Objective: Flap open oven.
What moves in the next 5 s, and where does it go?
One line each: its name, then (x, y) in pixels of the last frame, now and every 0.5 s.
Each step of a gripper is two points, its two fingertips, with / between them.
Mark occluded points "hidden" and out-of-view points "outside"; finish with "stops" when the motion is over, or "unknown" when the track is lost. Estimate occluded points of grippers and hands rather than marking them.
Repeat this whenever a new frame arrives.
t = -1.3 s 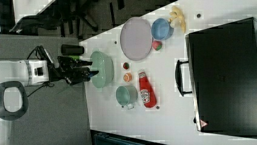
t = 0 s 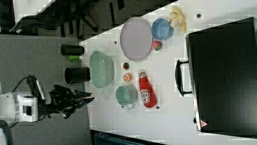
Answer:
oven door with black handle: (192, 77) (192, 77) (192, 77) (192, 77) (192, 77) (192, 77) (191, 77) (189, 77) (184, 77) (181, 76) (181, 76)
robot gripper: (92, 94)/(94, 99) (114, 91)/(117, 94) (137, 88)/(139, 90) (159, 85)/(162, 86) (177, 85)/(180, 86) (187, 83)/(189, 84) (189, 81)/(191, 82) (186, 80)/(189, 81) (176, 78)/(178, 79) (169, 77)/(171, 78) (170, 76)/(172, 77)

